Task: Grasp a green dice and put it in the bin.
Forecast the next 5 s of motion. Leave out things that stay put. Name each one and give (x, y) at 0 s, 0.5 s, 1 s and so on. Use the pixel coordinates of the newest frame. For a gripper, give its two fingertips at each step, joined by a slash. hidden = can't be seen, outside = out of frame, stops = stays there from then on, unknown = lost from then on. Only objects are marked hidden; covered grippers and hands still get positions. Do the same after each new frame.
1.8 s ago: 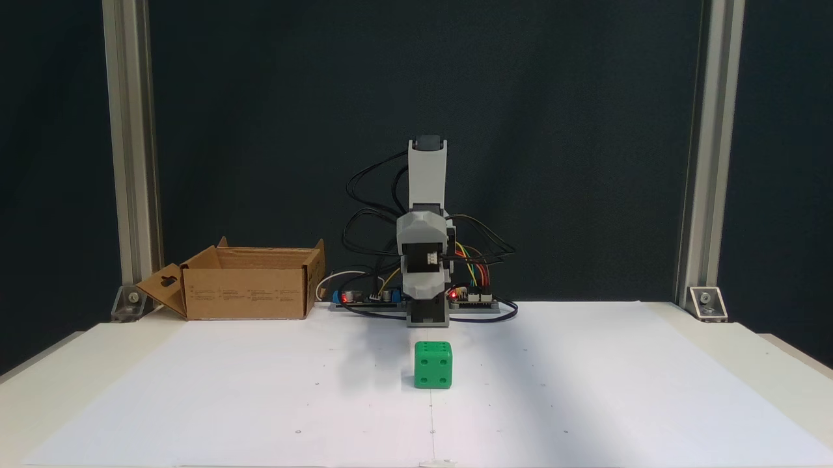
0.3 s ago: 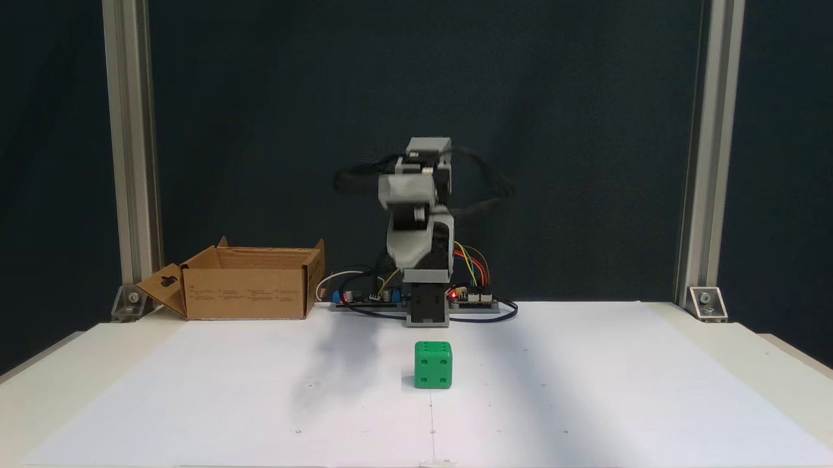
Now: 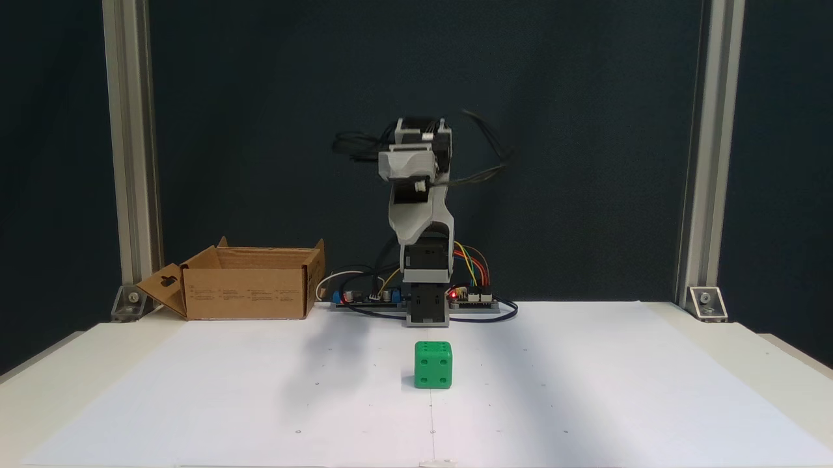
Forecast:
robot gripper: (401, 198)/(405, 242) (414, 207)/(417, 237) (426, 220)/(427, 236) (428, 252)/(429, 261) (430, 284)/(431, 286) (432, 312)/(432, 308) (433, 322)/(433, 318) (432, 348)/(432, 341) (431, 368)/(432, 357) (429, 382)/(431, 367) (426, 387)/(428, 370)

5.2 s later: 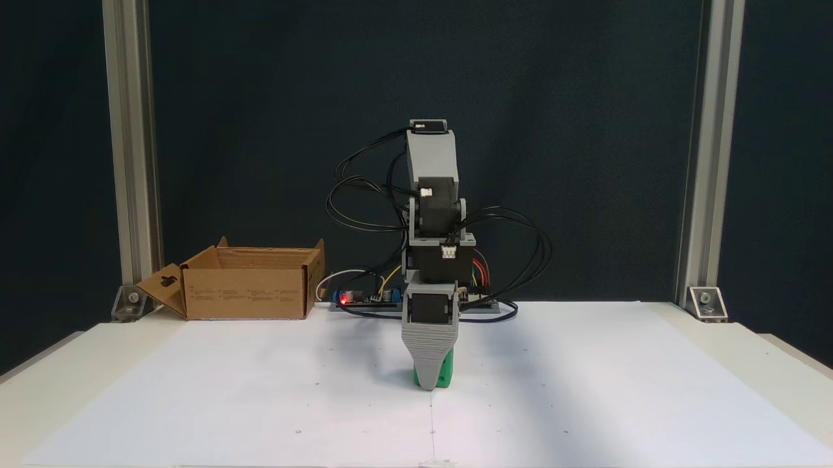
green dice: (433, 365) (431, 337) (396, 289) (361, 242) (294, 205) (245, 222) (244, 238) hidden hidden hidden hidden
robot gripper: (427, 387)/(428, 371) (424, 358)/(427, 344) (384, 306)/(397, 299) (344, 254)/(367, 253) (269, 210)/(307, 219) (221, 225)/(262, 234) (222, 243)/(262, 248) (216, 224)/(258, 236) (197, 186)/(244, 211) (208, 121)/(250, 170) (377, 135)/(376, 186)

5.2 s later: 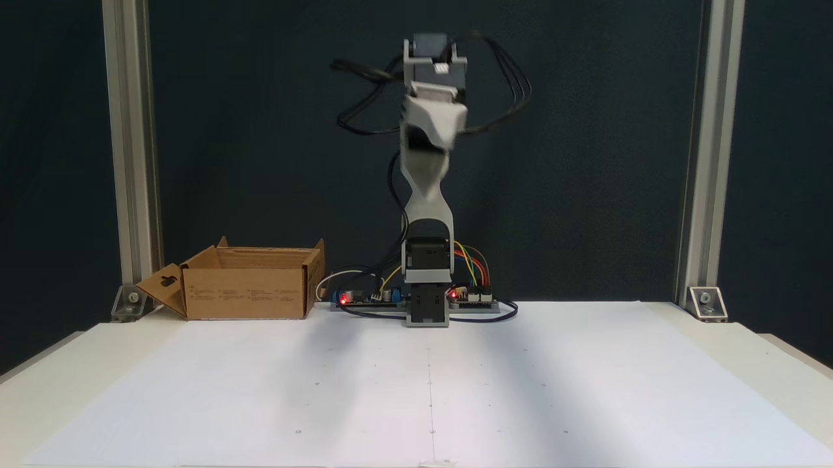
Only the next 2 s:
robot gripper: (444, 140)/(427, 192) (434, 202)/(422, 253) (424, 263)/(417, 314) (424, 307)/(422, 334) (427, 338)/(427, 342)

